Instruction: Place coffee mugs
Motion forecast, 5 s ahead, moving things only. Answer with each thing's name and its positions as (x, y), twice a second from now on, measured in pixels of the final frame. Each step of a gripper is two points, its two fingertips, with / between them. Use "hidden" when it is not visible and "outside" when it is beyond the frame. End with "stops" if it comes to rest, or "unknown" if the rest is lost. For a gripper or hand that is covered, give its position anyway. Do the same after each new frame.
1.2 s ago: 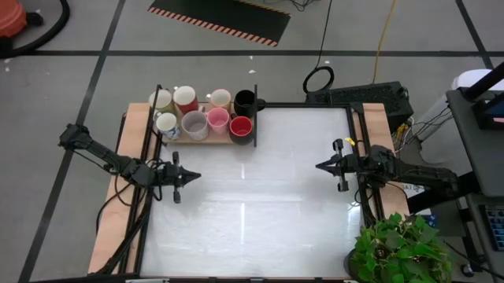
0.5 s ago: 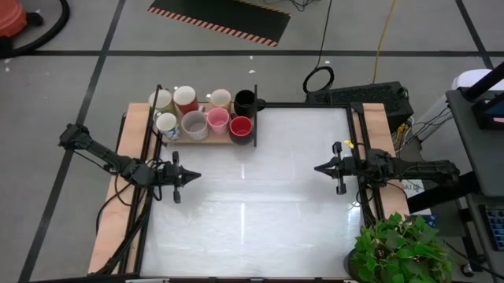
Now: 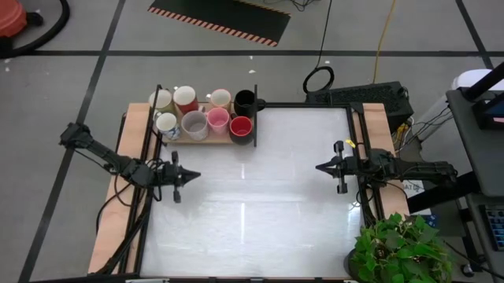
robot's left gripper: (201, 175)/(201, 175) (198, 177)/(198, 177) (190, 173)/(190, 173) (195, 168)/(195, 168) (197, 163)/(197, 163) (201, 162)/(201, 162) (199, 156)/(199, 157) (198, 156)/(198, 156) (198, 158)/(198, 158) stops

